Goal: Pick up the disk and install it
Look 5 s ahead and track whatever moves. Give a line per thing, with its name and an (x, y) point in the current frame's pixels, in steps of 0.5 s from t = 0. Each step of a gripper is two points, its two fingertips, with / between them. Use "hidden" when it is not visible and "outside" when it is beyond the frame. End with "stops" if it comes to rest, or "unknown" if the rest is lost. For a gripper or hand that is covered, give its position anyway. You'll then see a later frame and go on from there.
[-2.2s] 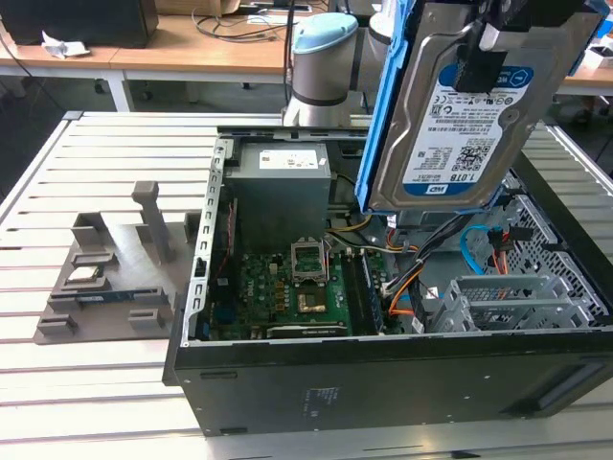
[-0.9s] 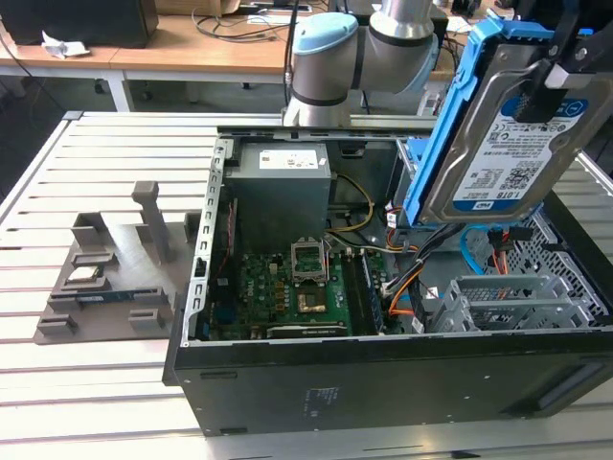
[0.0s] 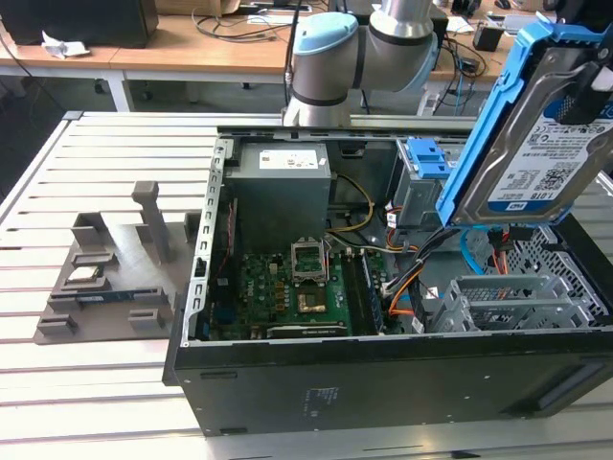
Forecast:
hard disk in blue caddy: (556, 126) (574, 128) (585, 132) (586, 140) (586, 148) (582, 158) (577, 169) (572, 180) (570, 192) (573, 202) (568, 213)
black two-finger gripper: (574, 123)/(564, 107) (593, 124)/(583, 109) (606, 128)/(594, 113) (606, 137)/(595, 121) (607, 145)/(595, 130) (603, 156)/(592, 141) (598, 167)/(586, 151) (593, 179)/(582, 164) (592, 192)/(580, 176) (595, 202)/(584, 187) (592, 213)/(581, 197)

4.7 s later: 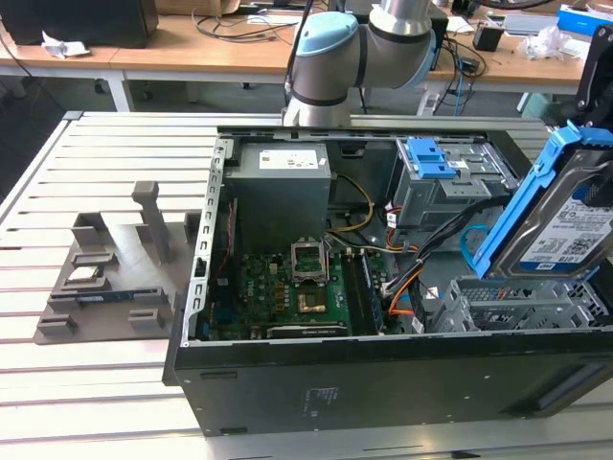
hard disk in blue caddy: (574, 206) (565, 217) (559, 222) (556, 224) (554, 226) (552, 227) (550, 228) (541, 240) (536, 247) (532, 251) (529, 256)
black two-finger gripper: (597, 206)/(585, 191) (589, 217)/(578, 202) (583, 223)/(573, 207) (580, 225)/(570, 210) (578, 227)/(568, 212) (576, 229)/(566, 213) (574, 230)/(564, 215) (564, 242)/(555, 227) (558, 250)/(548, 235) (554, 255)/(544, 240) (550, 260)/(540, 244)

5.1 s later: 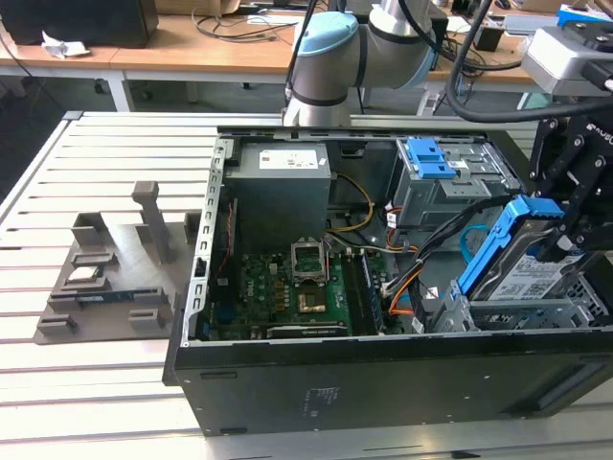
hard disk in blue caddy: (529, 257) (526, 261) (523, 265) (519, 270) (512, 281) (505, 291) (498, 302) (491, 312) stops
black two-finger gripper: (549, 261)/(539, 245) (545, 265)/(535, 250) (541, 270)/(532, 255) (537, 274)/(529, 259) (535, 272)/(528, 259) (533, 270)/(527, 259) (532, 268)/(527, 259) (530, 265)/(526, 259) (529, 257)/(524, 250) (529, 249)/(523, 241) (527, 243)/(520, 235)

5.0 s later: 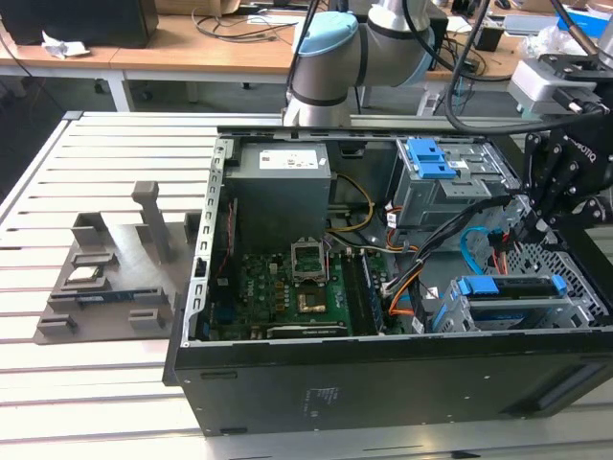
multicolored power cable with black connector: (508, 247) (508, 247) (508, 247) (508, 247) (508, 247) (508, 247) (508, 247) (508, 247) (511, 250) (521, 260) (522, 263)
black two-finger gripper: (527, 243)/(520, 235) (524, 242)/(517, 234) (526, 245)/(515, 231) (526, 246)/(514, 231) (525, 245)/(515, 233) (525, 245)/(515, 235) (524, 244)/(515, 236) (522, 243)/(516, 237) (525, 250)/(522, 245) (536, 269)/(532, 264) (538, 275)/(534, 270)

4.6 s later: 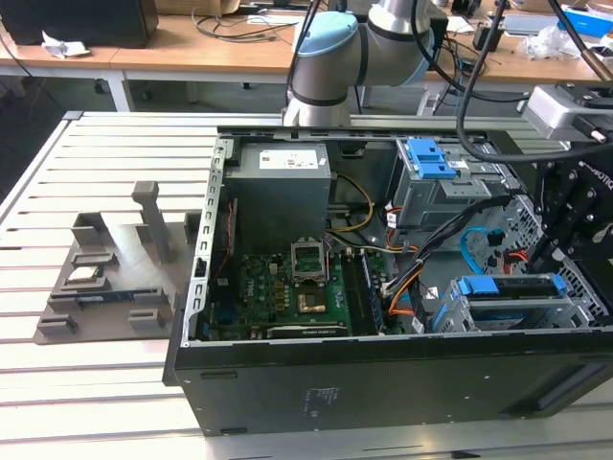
black two-finger gripper: (538, 273)/(534, 268) (537, 276)/(534, 271) (536, 279)/(533, 274) (536, 281)/(532, 276) (534, 283)/(530, 278) (533, 285)/(529, 280) (540, 269)/(535, 262) (548, 252)/(542, 245) (554, 240)/(547, 230) (556, 240)/(548, 228) (557, 239)/(546, 225)

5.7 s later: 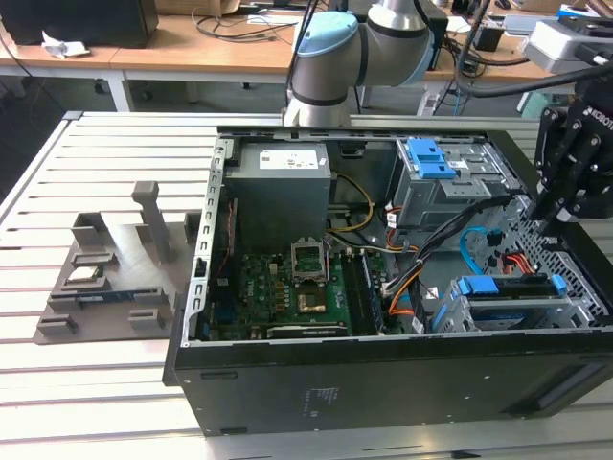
blue SATA cable: (478, 246) (478, 246) (478, 246) (482, 250) (485, 254) (488, 257) (492, 258) stops
black two-finger gripper: (550, 235)/(534, 218) (523, 236)/(512, 221) (499, 244)/(491, 230) (501, 256)/(496, 247) (503, 267)/(498, 262) (506, 276)/(501, 270) (515, 279)/(511, 273) (516, 282)/(511, 276) stops

